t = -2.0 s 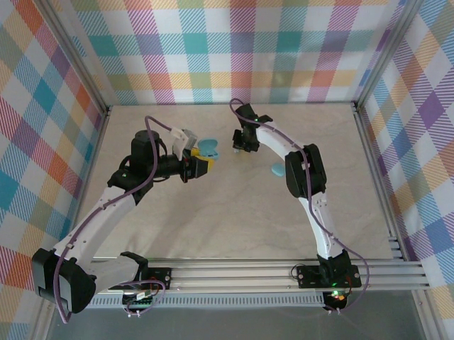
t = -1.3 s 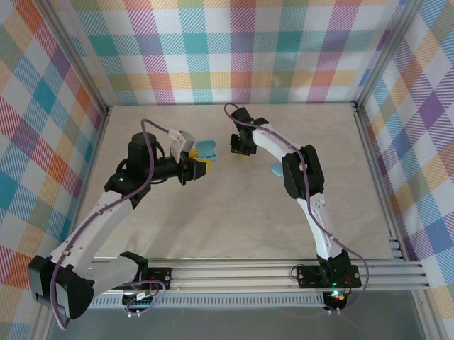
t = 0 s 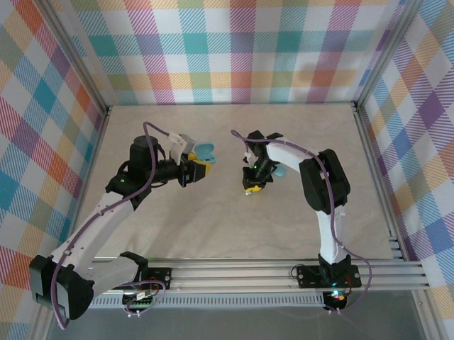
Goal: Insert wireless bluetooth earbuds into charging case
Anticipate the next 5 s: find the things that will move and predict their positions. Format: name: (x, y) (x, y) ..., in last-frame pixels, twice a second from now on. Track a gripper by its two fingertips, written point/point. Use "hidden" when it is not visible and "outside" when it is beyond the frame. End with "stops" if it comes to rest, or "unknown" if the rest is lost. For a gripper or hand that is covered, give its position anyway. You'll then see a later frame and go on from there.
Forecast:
light blue earbud charging case: (204, 154) (205, 154) (206, 155) (206, 155) (207, 156) (208, 156) (209, 156) (211, 155) (215, 155) (219, 156) (219, 156)
robot's left gripper: (204, 159)/(209, 164) (205, 160)/(210, 165) (206, 160)/(210, 165) (206, 161)/(211, 165) (206, 161)/(211, 165) (207, 161)/(212, 166) (206, 161)/(211, 165) (211, 160)/(216, 164) (218, 160)/(222, 165) stops
robot's right gripper: (249, 190)/(253, 190) (248, 186)/(255, 186) (251, 188)/(257, 187) (250, 192)/(256, 190) (250, 192)/(254, 191) (247, 189)/(250, 189) (246, 174)/(248, 174) (252, 158)/(255, 157) (242, 154)/(244, 153) (235, 146)/(237, 145) (230, 150)/(232, 149)

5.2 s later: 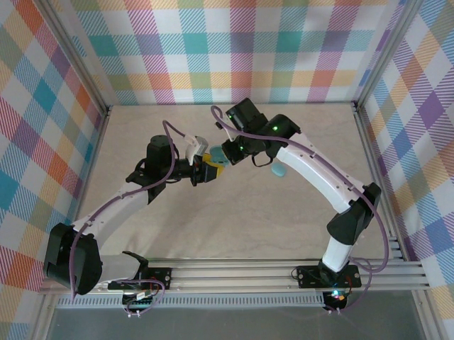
light blue earbud charging case: (219, 157) (219, 157) (219, 157) (218, 154) (217, 150) (217, 151) (217, 153) (217, 154) (216, 153) (216, 150) (214, 148)
robot's left gripper: (220, 162)/(223, 167) (219, 163)/(223, 168) (219, 162)/(222, 168) (219, 157)/(223, 162) (219, 156)/(223, 161) (219, 158)/(223, 163) (219, 159)/(223, 163) (219, 159)/(223, 164) (219, 159)/(222, 164) (219, 156)/(223, 161) (216, 153)/(220, 158)
robot's right gripper: (229, 149)/(231, 148) (229, 151)/(230, 150) (229, 151)/(231, 150) (231, 147)/(233, 145) (229, 146)/(231, 145) (227, 148)/(229, 147) (223, 151)/(227, 149) (222, 153)/(228, 149) (220, 154)/(227, 149) (220, 151)/(228, 147) (233, 127)/(243, 125)

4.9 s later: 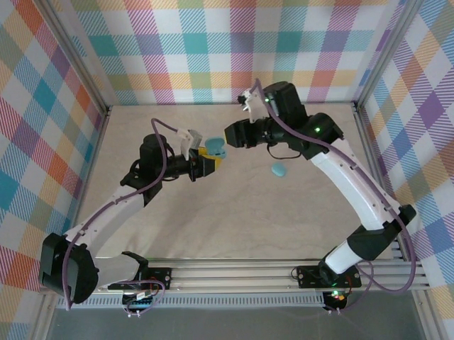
light blue earbud charging case: (215, 148) (208, 147) (199, 154) (195, 160) (195, 161) (195, 162) (193, 162) (196, 162) (199, 161) (204, 161) (219, 164)
light blue wireless earbud: (223, 154) (217, 153) (208, 160) (203, 166) (204, 167) (204, 167) (203, 168) (205, 167) (207, 166) (212, 166) (227, 169)
robot's left gripper: (216, 154)/(220, 159) (212, 150)/(216, 155) (197, 158)/(203, 163) (195, 168)/(200, 173) (196, 168)/(201, 173) (195, 168)/(201, 173) (194, 169)/(199, 174) (193, 169)/(199, 173) (200, 168)/(206, 171) (205, 168)/(210, 171) (221, 170)/(225, 174)
robot's right gripper: (228, 132)/(237, 129) (255, 122)/(263, 124) (211, 140)/(218, 141) (188, 142)/(196, 142) (186, 143)/(193, 143) (183, 153)/(189, 152) (200, 166)/(204, 165) (252, 177)/(255, 177) (259, 189)/(266, 188) (259, 181)/(268, 182) (265, 192)/(270, 194)

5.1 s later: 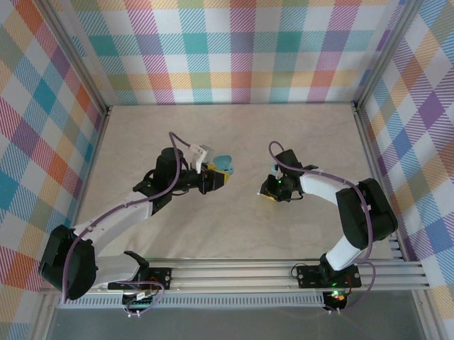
robot's right gripper: (265, 192)/(269, 194) (263, 191)/(268, 193) (263, 191)/(267, 193) (261, 186)/(266, 188) (257, 188)/(262, 190) (255, 187)/(260, 189) (255, 187)/(258, 188) (262, 164)/(265, 164) (255, 158)/(257, 159) (253, 158)/(255, 158) (236, 157)/(238, 157)

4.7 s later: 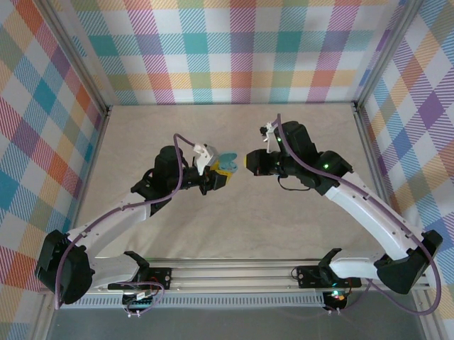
robot's right gripper: (248, 158)/(250, 158) (231, 159)/(233, 159) (227, 162)/(229, 161) (225, 161)/(227, 160) (223, 162)/(227, 161) (222, 162)/(228, 161) (226, 158)/(233, 156) (237, 140)/(246, 138) (225, 146)/(233, 146) (228, 151)/(236, 151) (237, 150)/(246, 152)

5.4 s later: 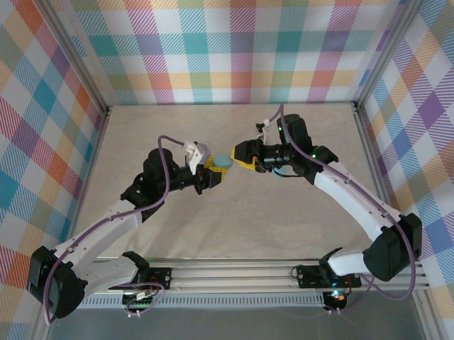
light blue earbud charging case: (222, 161) (224, 160) (225, 158) (226, 156) (228, 158) (221, 163) (209, 166) (212, 168) stops
robot's left gripper: (221, 162)/(226, 169) (223, 160)/(228, 166) (225, 158)/(229, 164) (224, 157)/(229, 163) (209, 156)/(222, 169) (193, 164)/(208, 177) (184, 165)/(202, 177) (183, 165)/(201, 177) (172, 156)/(197, 168) (159, 131)/(185, 141) (147, 159)/(172, 160)
robot's right gripper: (232, 154)/(240, 159) (228, 150)/(234, 157) (224, 154)/(229, 160) (225, 153)/(228, 157) (236, 147)/(239, 151) (220, 155)/(223, 159) (211, 164)/(215, 167) (213, 164)/(221, 168) (223, 148)/(233, 150) (276, 142)/(302, 143) (306, 157)/(332, 160)

